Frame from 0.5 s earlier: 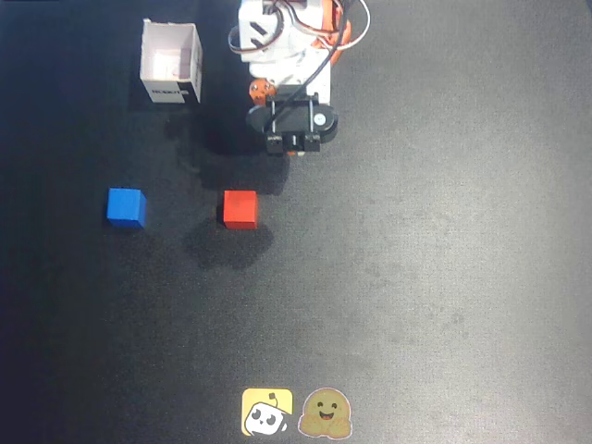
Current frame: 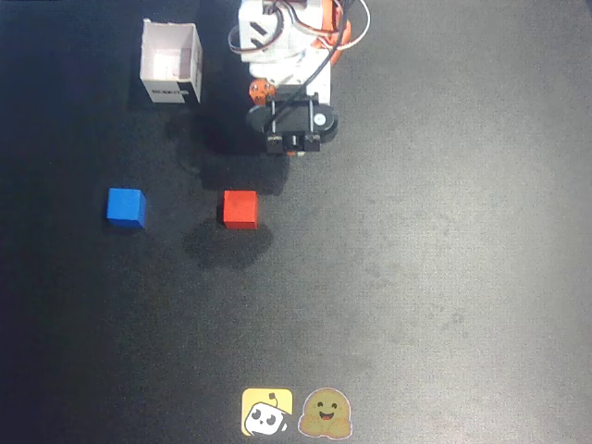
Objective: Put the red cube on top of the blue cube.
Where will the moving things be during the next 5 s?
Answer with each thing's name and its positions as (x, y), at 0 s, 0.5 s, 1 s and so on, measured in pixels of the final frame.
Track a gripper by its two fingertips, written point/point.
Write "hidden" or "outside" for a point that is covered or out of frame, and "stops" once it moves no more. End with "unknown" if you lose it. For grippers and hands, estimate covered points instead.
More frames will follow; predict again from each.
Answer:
red cube: (240, 210) (240, 210) (240, 210) (240, 210) (240, 210) (240, 210) (241, 210) (242, 210) (243, 210) (223, 208) (171, 202)
gripper: (295, 152)/(295, 152) (297, 151)/(297, 151) (298, 145)/(298, 145) (289, 161)/(261, 157) (274, 198)/(227, 190) (269, 224)/(224, 217) (262, 225)/(219, 219) (267, 218)/(230, 212) (265, 213)/(243, 210) (261, 206)/(238, 202) (201, 200)/(178, 189)

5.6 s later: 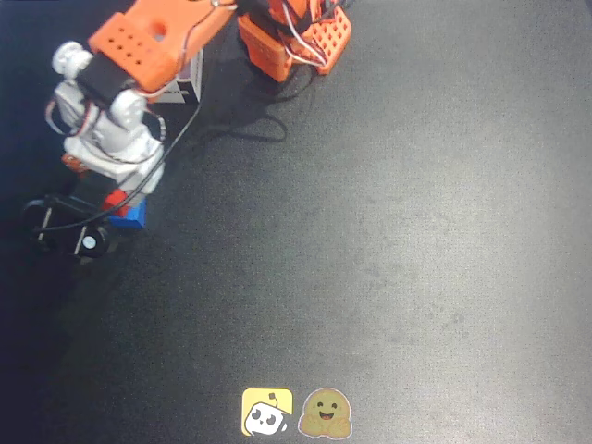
gripper: (129, 204)/(106, 194) (129, 209)/(106, 201) (132, 212)/(110, 204) (131, 209)/(110, 199) (136, 205)/(115, 195) (138, 203)/(102, 186) (136, 198)/(96, 180) (158, 178)/(157, 178) (254, 168)/(254, 168) (289, 171)/(288, 171) (293, 152)/(293, 152)

